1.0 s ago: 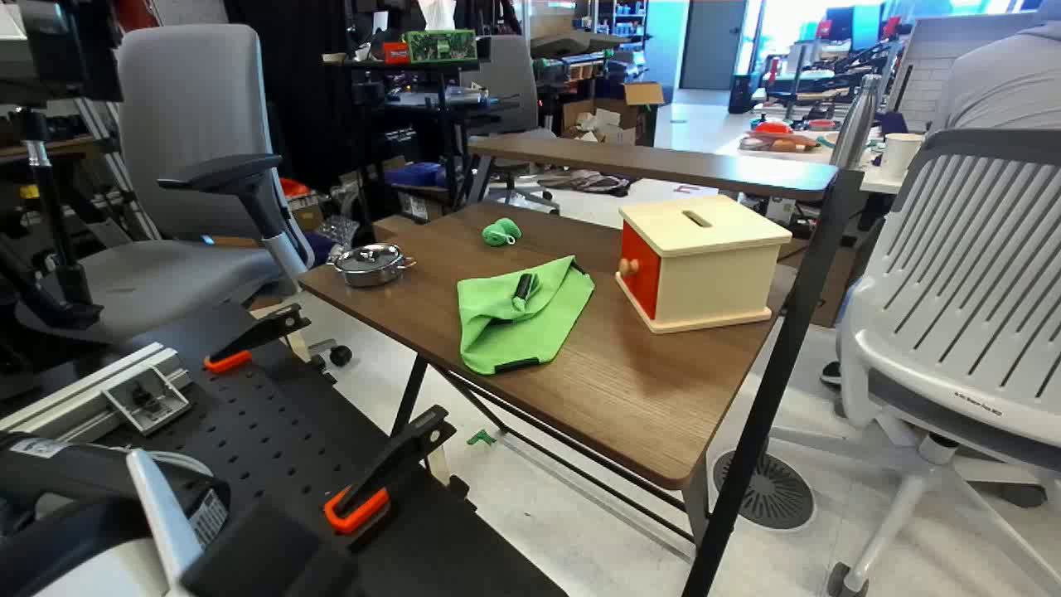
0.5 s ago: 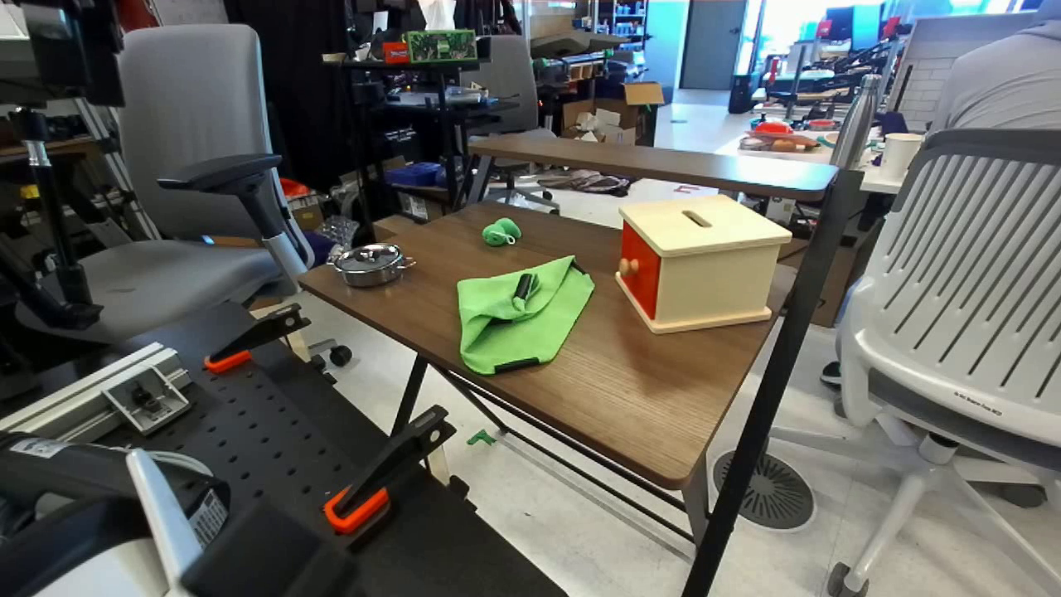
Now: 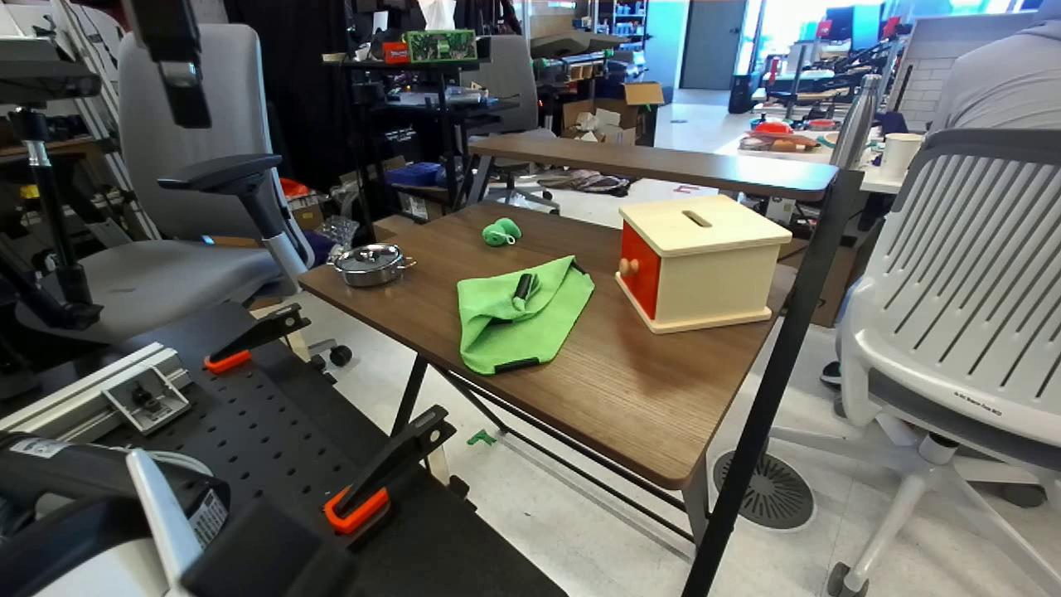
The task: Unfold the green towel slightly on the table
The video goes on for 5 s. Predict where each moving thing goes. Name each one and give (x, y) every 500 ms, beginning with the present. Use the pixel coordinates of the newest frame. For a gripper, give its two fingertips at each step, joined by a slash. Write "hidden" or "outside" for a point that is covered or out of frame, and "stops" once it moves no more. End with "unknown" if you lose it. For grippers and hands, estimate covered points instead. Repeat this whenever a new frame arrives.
gripper: (193, 121)/(197, 126) (371, 151)/(329, 143) (461, 223)/(412, 207) (510, 274)/(464, 255) (538, 288)/(495, 268) (538, 300)/(510, 287) (528, 296)/(525, 294) (534, 305)/(523, 300) (538, 311)/(519, 302) (530, 306)/(528, 306) (533, 262)/(531, 261)

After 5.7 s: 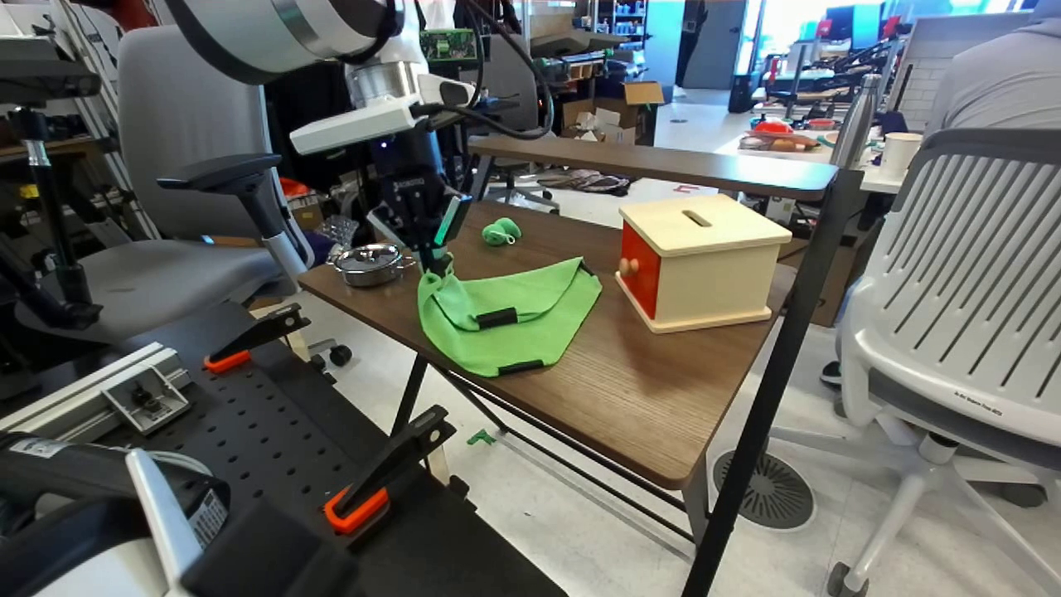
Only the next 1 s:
green towel: (506, 317) (472, 327) (462, 333)
gripper: (438, 279)/(436, 279) (391, 307)/(388, 308) (400, 316)/(363, 321)

